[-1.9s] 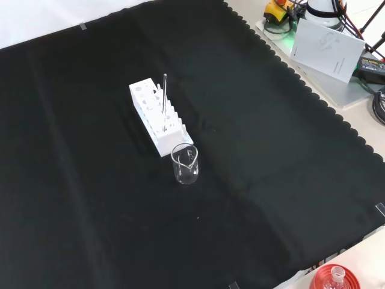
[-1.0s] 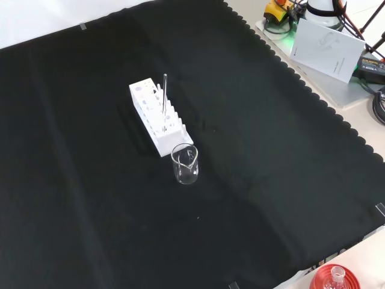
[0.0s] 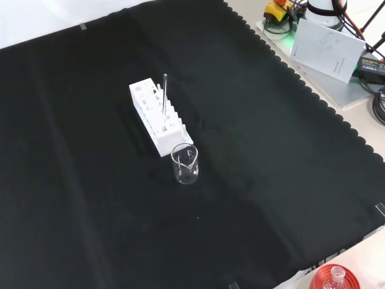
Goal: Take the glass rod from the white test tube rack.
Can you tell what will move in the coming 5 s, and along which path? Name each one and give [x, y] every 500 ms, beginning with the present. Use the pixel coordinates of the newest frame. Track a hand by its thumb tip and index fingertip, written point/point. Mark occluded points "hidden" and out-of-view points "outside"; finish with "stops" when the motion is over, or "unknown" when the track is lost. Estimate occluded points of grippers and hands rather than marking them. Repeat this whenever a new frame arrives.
white and black robot hand: outside outside outside outside outside [206, 25]/[179, 23] [204, 39]/[177, 40] [199, 55]/[170, 58] [189, 57]/[160, 60] [183, 60]/[152, 63] [177, 63]/[146, 68]

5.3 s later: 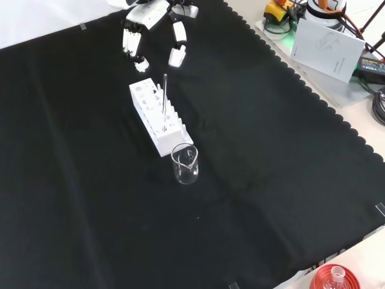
clear glass rod: [164, 108] [164, 108] [165, 109] [167, 109] [168, 109] [166, 109] [166, 105] [166, 100] [167, 95] [171, 88] [176, 80]
white and black robot hand: [174, 65]/[143, 70] [181, 74]/[151, 79] [188, 81]/[161, 87] [184, 83]/[165, 86] [177, 87]/[168, 89] [172, 87]/[165, 89] [170, 82]/[164, 83] [172, 75]/[165, 76] [174, 69]/[167, 69] [178, 61]/[171, 61] [183, 51]/[176, 51]

